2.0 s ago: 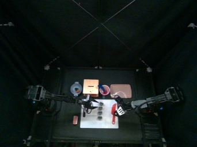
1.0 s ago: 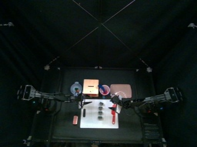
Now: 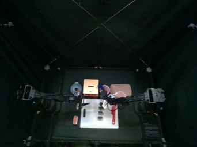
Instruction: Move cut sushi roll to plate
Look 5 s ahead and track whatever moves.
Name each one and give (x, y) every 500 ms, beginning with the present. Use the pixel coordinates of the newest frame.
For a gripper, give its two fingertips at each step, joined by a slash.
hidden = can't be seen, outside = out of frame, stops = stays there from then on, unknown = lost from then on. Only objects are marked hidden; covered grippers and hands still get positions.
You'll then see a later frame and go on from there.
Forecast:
dark green sushi piece: (101, 104) (102, 103) (107, 99) (114, 93) (115, 92) hidden (115, 92) (115, 92) (115, 92) (115, 92) (114, 90)
dark green sushi piece: (100, 108) (100, 108) (100, 108) (100, 108) (100, 108) (100, 108) (100, 108) (100, 108) (101, 108) (110, 100) (117, 92)
robot's right gripper: (99, 105)/(103, 100) (100, 105)/(103, 101) (107, 102)/(109, 99) (111, 93)/(114, 91) (111, 95)/(116, 92) (102, 109)/(105, 103) (97, 110)/(99, 104) (98, 110)/(100, 104) (99, 109)/(101, 105) (110, 102)/(112, 98) (115, 93)/(118, 92)

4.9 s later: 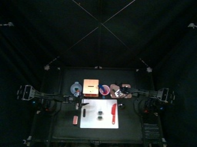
dark green sushi piece: (100, 113) (100, 113) (100, 113) (100, 113) (100, 113) (104, 108) (116, 96) (120, 90) stops
robot's right gripper: (115, 93)/(118, 92) (114, 94)/(118, 91) (109, 102)/(113, 98) (99, 113)/(101, 107) (99, 115)/(100, 109) (100, 113)/(101, 109) (115, 96)/(118, 93) (117, 91)/(121, 89) (115, 93)/(119, 89) (103, 116)/(105, 109) (99, 122)/(100, 115)

